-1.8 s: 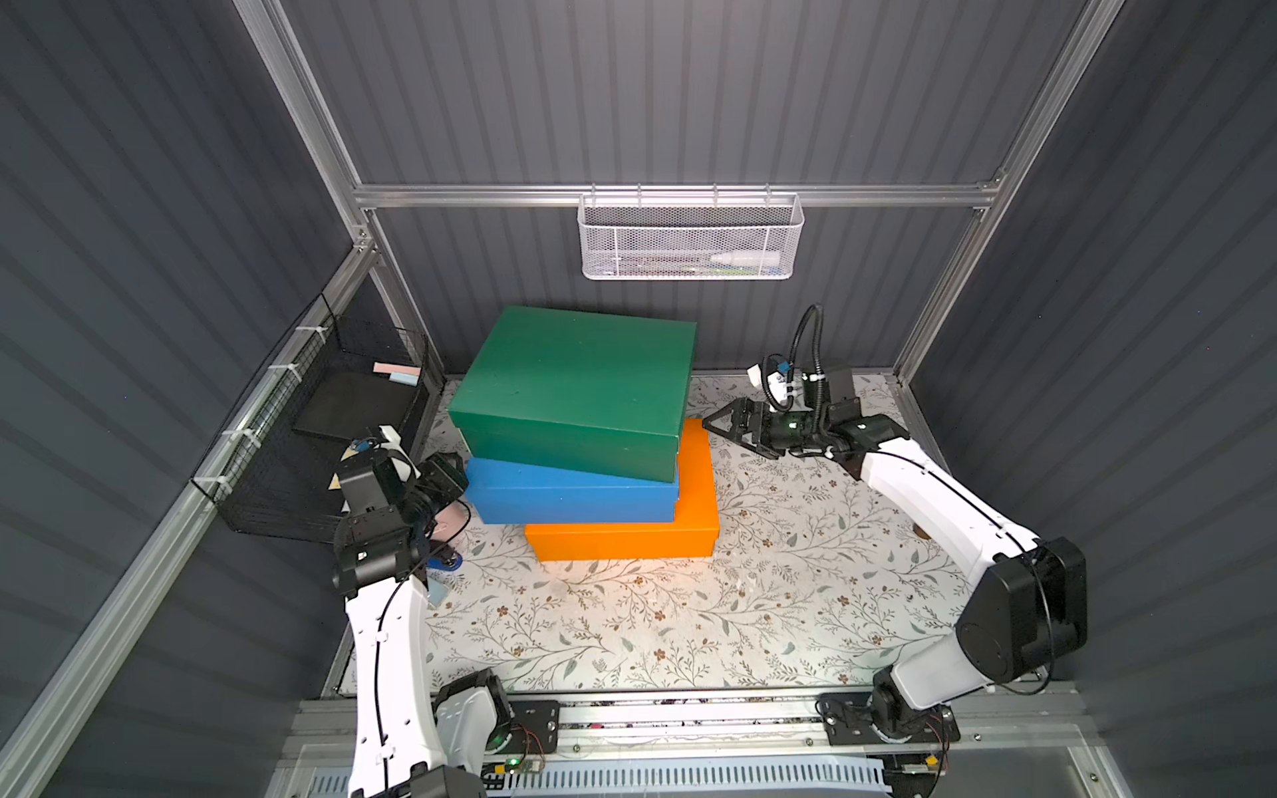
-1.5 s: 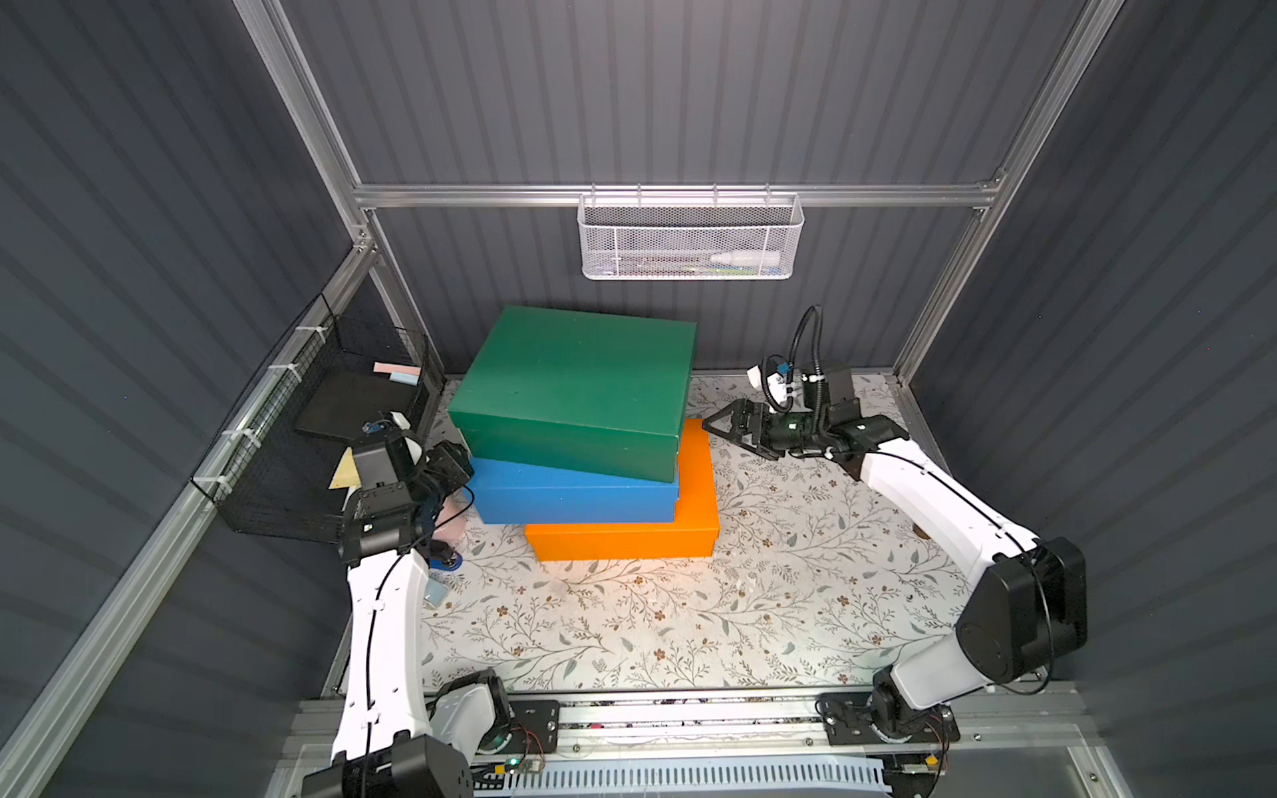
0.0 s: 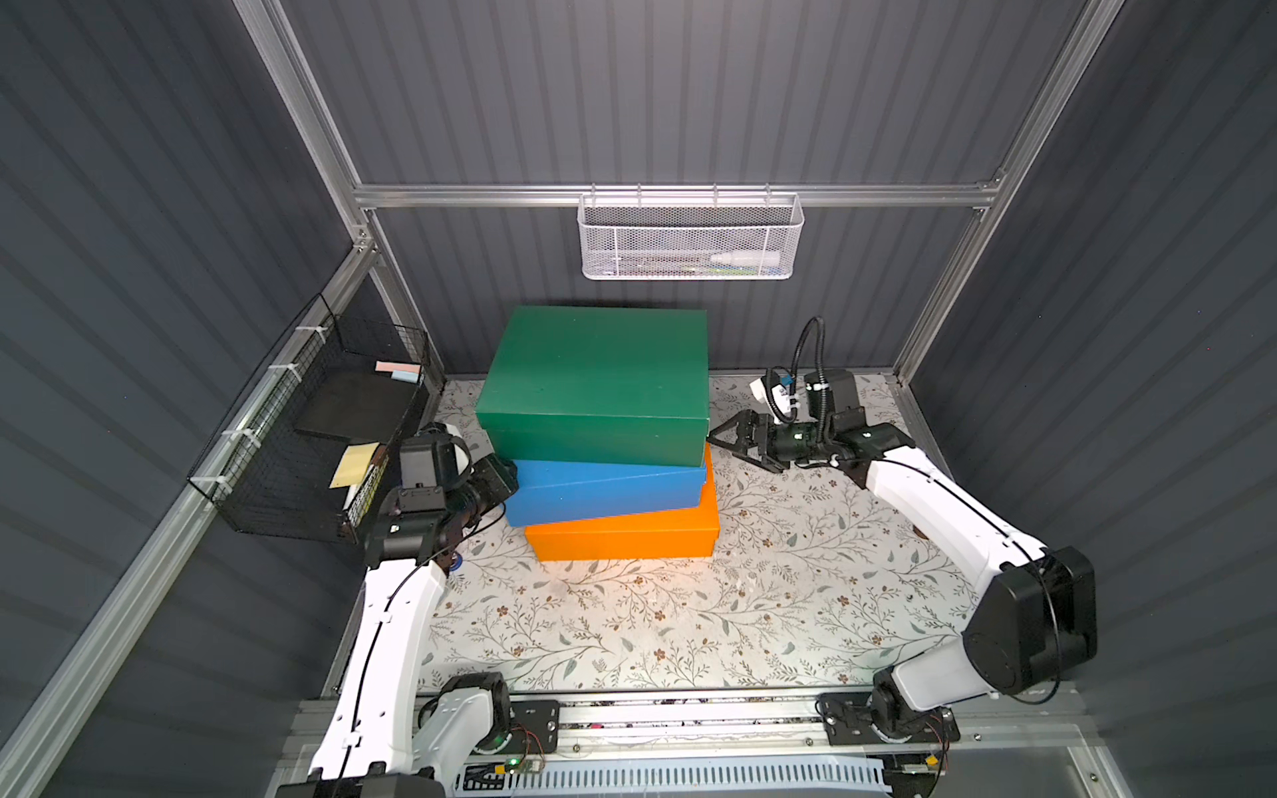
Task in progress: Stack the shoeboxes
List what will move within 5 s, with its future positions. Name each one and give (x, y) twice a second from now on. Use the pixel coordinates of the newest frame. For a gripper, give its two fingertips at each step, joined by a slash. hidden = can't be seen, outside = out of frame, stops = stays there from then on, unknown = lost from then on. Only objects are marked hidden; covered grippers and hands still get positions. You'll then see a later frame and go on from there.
green shoebox: (597, 387) (597, 387) (597, 387) (602, 391) (608, 395) (619, 394) stops
blue shoebox: (601, 453) (601, 453) (601, 453) (606, 456) (612, 459) (621, 458) stops
robot's left gripper: (492, 482)/(514, 466) (494, 486)/(515, 471) (495, 485)/(516, 470) (492, 483)/(512, 470) (500, 484)/(519, 473) (509, 484)/(527, 472) (515, 488)/(533, 475) (516, 484)/(536, 472) (502, 497)/(542, 472) stops
robot's right gripper: (709, 437)/(733, 451) (721, 459)/(734, 475) (703, 458)/(713, 469) (702, 475)/(713, 485) (710, 483)/(723, 493) (716, 478)/(729, 488) (722, 474)/(735, 485) (724, 478)/(737, 490) stops

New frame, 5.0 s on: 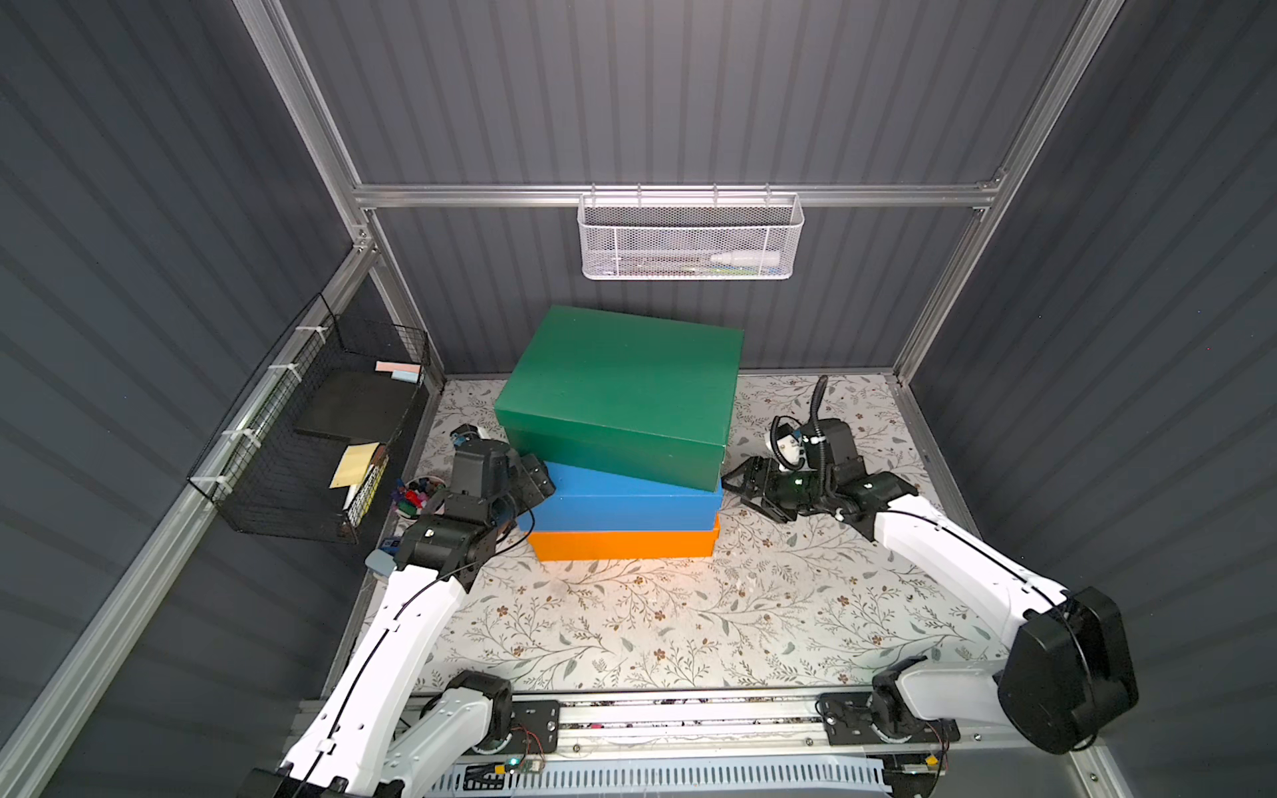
robot's left gripper: (507, 489)/(545, 466) (510, 489)/(548, 466) (509, 492)/(551, 464) (502, 501)/(546, 472) (466, 479)/(516, 447) (491, 383)/(548, 362) (472, 372)/(525, 353) (503, 388)/(550, 372) (499, 402)/(547, 387) (501, 408)/(549, 392) (494, 423)/(542, 407)
robot's right gripper: (720, 482)/(740, 499) (721, 479)/(740, 495) (725, 474)/(743, 491) (727, 473)/(745, 491) (748, 466)/(770, 485) (762, 407)/(790, 425) (733, 378)/(760, 395) (719, 371)/(745, 386) (702, 379)/(726, 392) (702, 385)/(726, 398) (694, 392)/(717, 404)

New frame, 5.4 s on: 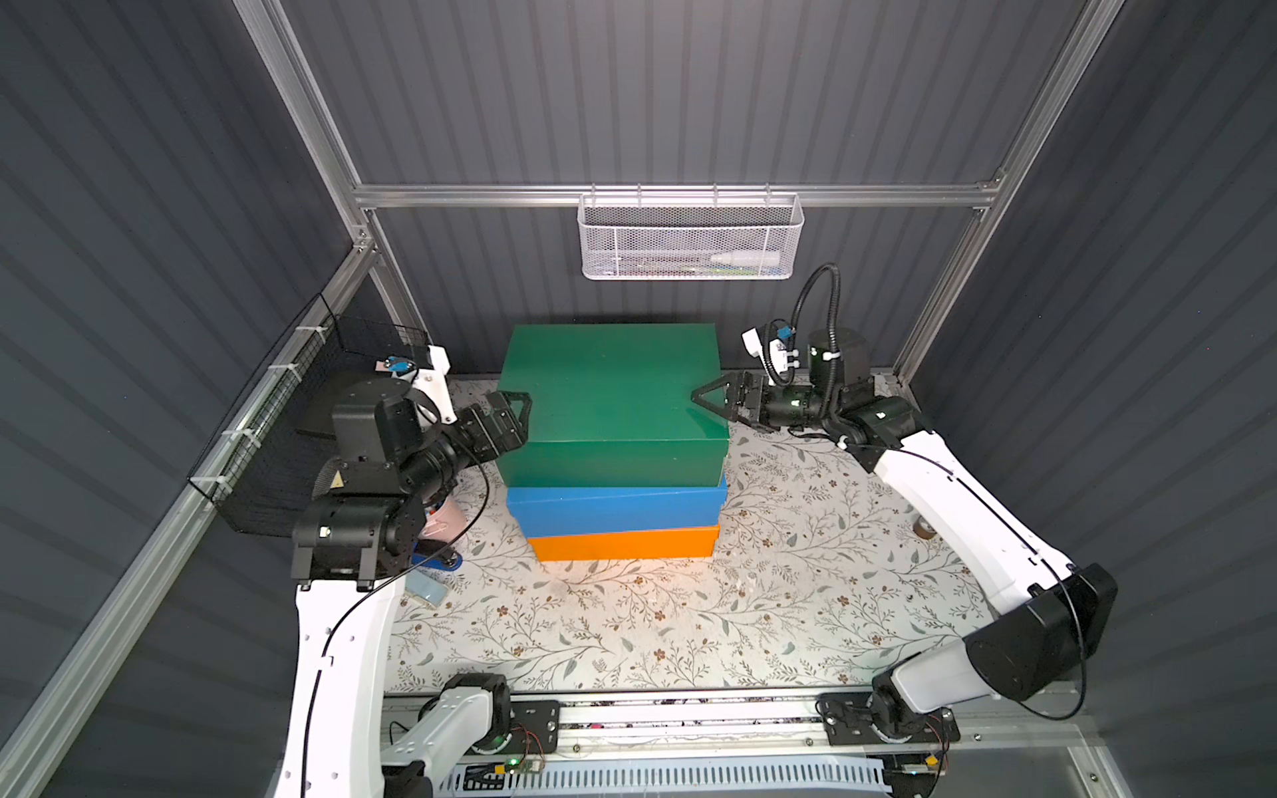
robot's left gripper: (473, 418)/(525, 398) (489, 434)/(538, 414) (496, 449)/(543, 429) (495, 454)/(541, 433) (478, 445)/(528, 422) (429, 418)/(476, 392) (453, 399)/(459, 394) (452, 417)/(455, 414) (469, 444)/(472, 442) (483, 477)/(485, 475) (491, 492)/(493, 490)
robot's right gripper: (693, 396)/(718, 406) (696, 395)/(721, 404) (694, 395)/(718, 405) (693, 396)/(717, 406) (694, 398)/(719, 407) (724, 376)/(751, 386) (747, 385)/(773, 397) (748, 383)/(772, 397) (752, 399)/(777, 415) (748, 420)/(773, 441) (742, 438)/(766, 460)

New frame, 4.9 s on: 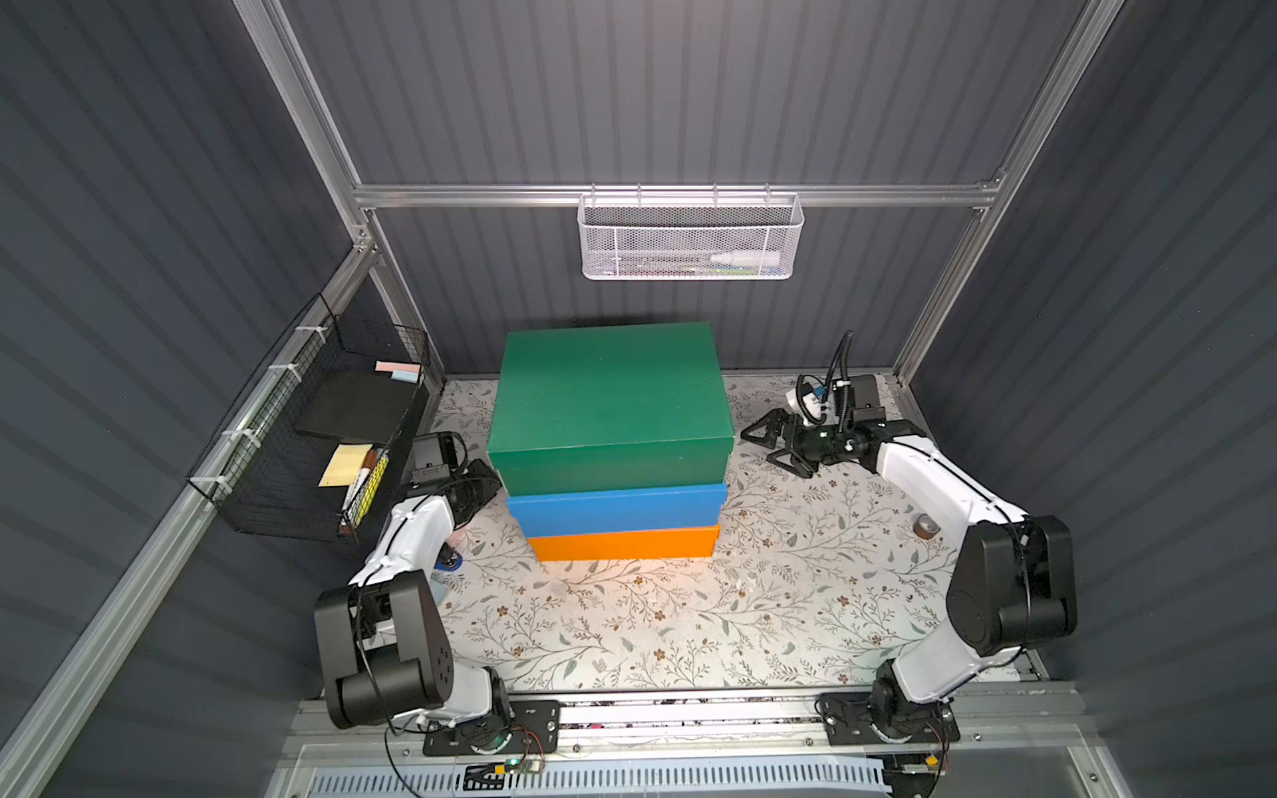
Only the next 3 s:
green shoebox: (611, 407) (615, 407) (640, 405) (658, 403) stops
blue shoebox: (617, 463) (621, 463) (641, 461) (656, 459) stops
orange shoebox: (623, 491) (626, 490) (643, 489) (658, 486) stops
robot's left gripper: (488, 487)/(490, 485) (512, 506)/(513, 504) (549, 498)/(551, 496) (567, 484)/(570, 481) (513, 472)/(551, 451) (480, 464)/(525, 448) (492, 448)/(539, 440)
robot's right gripper: (743, 435)/(767, 457) (739, 460)/(762, 481) (741, 467)/(760, 487) (764, 457)/(783, 480) (813, 451)/(850, 472) (841, 480)/(886, 496) (821, 483)/(865, 488)

